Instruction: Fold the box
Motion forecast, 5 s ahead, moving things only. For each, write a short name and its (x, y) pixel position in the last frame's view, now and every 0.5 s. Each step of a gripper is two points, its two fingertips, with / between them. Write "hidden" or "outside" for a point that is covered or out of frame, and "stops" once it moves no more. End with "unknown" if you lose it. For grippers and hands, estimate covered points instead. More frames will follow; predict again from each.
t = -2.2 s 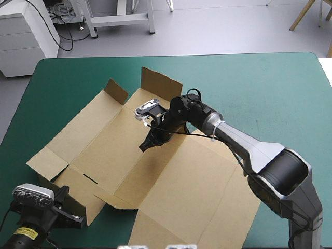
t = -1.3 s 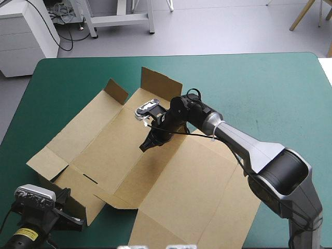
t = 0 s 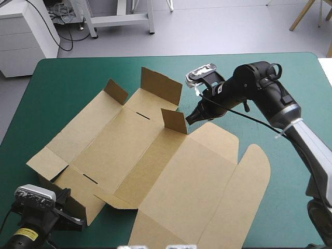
brown cardboard box: (155, 168) (155, 168) (155, 168) (155, 168) (155, 168) (155, 168) (155, 168) (163, 161) (167, 167) (166, 173) (165, 178)
left gripper: (68, 190)/(84, 223) (68, 190)/(84, 223) (68, 190)/(84, 223) (68, 190)/(84, 223) (68, 190)/(84, 223) (68, 190)/(84, 223) (70, 189)/(85, 223) (66, 184)/(81, 220) (64, 181)/(80, 217) stops
right gripper: (188, 121)/(192, 120) (192, 121)/(196, 115) (192, 119)/(197, 107) (182, 116)/(184, 104) (172, 125)/(176, 114) (171, 126)/(174, 120) (174, 129)/(176, 125) (180, 122)/(181, 118) (177, 122)/(177, 117) (173, 127)/(173, 122) (168, 133)/(168, 126)

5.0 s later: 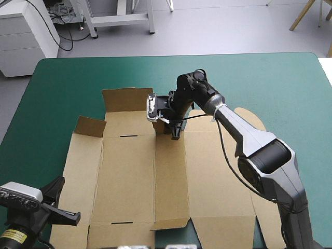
left gripper: (63, 178)/(79, 215) (64, 181)/(80, 217) (65, 183)/(80, 220) (67, 190)/(82, 224) (73, 196)/(85, 220) (80, 167)/(87, 174) (65, 149)/(64, 157) (42, 156)/(33, 170) (47, 165)/(41, 177) (57, 171)/(61, 179) (79, 188)/(78, 192)
right gripper: (168, 133)/(168, 126) (214, 114)/(218, 108) (260, 95)/(269, 90) (274, 152)/(286, 147) (273, 193)/(288, 184) (266, 193)/(282, 180) (264, 196)/(279, 181) (264, 198)/(278, 182) stops

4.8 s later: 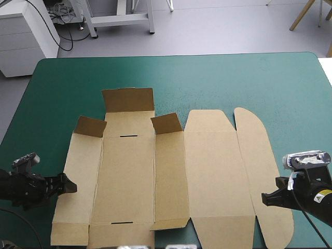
brown cardboard box: (165, 178) (165, 178) (168, 178) (170, 174) (163, 156) (174, 163) (184, 169) (196, 173) stops
left gripper: (74, 186)/(76, 190) (88, 192)/(80, 197) (92, 197)/(84, 200) (87, 191)/(85, 193) (85, 141)/(84, 144) (110, 125)/(109, 129) (135, 109)/(135, 113) (155, 102)/(155, 107) (157, 107)/(157, 111) stops
right gripper: (263, 199)/(277, 182) (262, 201)/(275, 183) (262, 200)/(275, 181) (262, 199)/(276, 181) (263, 198)/(277, 179) (263, 198)/(277, 179) (263, 198)/(277, 179) (263, 200)/(275, 180) (260, 198)/(260, 179) (259, 170)/(253, 155) (257, 109)/(257, 96)

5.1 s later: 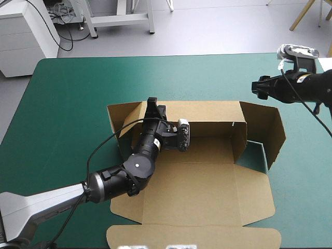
brown cardboard box: (196, 175) (195, 174) (190, 176) (188, 177) (188, 177) (188, 177) (186, 176) (185, 176) (185, 179) (186, 180) (188, 177)
left gripper: (157, 109)/(157, 114) (156, 108)/(156, 113) (156, 108)/(156, 113) (156, 108)/(156, 113) (156, 109)/(156, 113) (157, 109)/(157, 114) (157, 109)/(157, 113) (161, 105)/(158, 114) (168, 103)/(164, 124) (162, 92)/(142, 108) (139, 83)/(88, 72)
right gripper: (257, 95)/(258, 82) (250, 101)/(254, 89) (251, 122)/(248, 111) (247, 148)/(242, 140) (241, 150)/(235, 140) (238, 151)/(231, 138) (230, 144)/(231, 130) (229, 144)/(231, 130) (229, 142)/(233, 132) (229, 132)/(235, 130) (227, 117)/(234, 119)

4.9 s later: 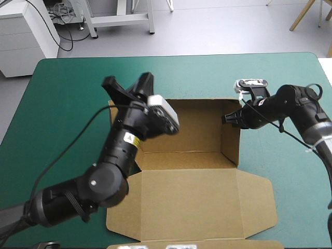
brown cardboard box: (187, 180) (188, 173) (187, 174) (187, 174) (187, 173) (191, 172) (193, 166) (185, 154) (167, 155) (146, 162) (137, 166)
left gripper: (148, 74)/(108, 81) (106, 99)/(59, 73) (76, 103)/(64, 100) (68, 107)/(56, 106) (63, 110)/(52, 110) (66, 109)/(55, 110) (76, 106)/(68, 108) (92, 102)/(89, 106) (103, 104)/(102, 108) (104, 108)/(103, 111) (97, 117)/(94, 120)
right gripper: (229, 121)/(236, 124) (223, 112)/(233, 113) (222, 116)/(236, 115) (226, 119)/(240, 118) (226, 123)/(240, 122) (227, 125)/(238, 123) (230, 116)/(239, 115) (229, 100)/(240, 101) (209, 101)/(219, 103) (186, 110)/(195, 110) (175, 113)/(184, 114)

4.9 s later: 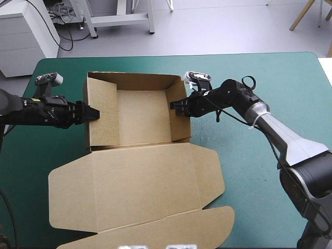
brown cardboard box: (137, 165) (134, 169) (132, 170) (158, 169) (170, 171) (174, 173) (173, 173) (173, 173) (173, 173) (173, 173) (180, 173)
left gripper: (99, 114)/(98, 117) (89, 127)/(82, 131) (83, 132)/(75, 133) (113, 125)/(106, 126) (127, 125)/(121, 126) (138, 127)/(120, 124) (146, 119)/(111, 112) (140, 95)/(107, 92) (125, 115)/(97, 109) (105, 171)/(90, 152) (89, 217)/(82, 188)
right gripper: (177, 113)/(186, 113) (169, 116)/(178, 117) (169, 118)/(177, 119) (200, 120)/(207, 120) (211, 124)/(218, 124) (211, 127)/(225, 125) (209, 118)/(232, 115) (210, 106)/(234, 103) (207, 115)/(231, 113) (210, 126)/(224, 124) (218, 125)/(224, 123)

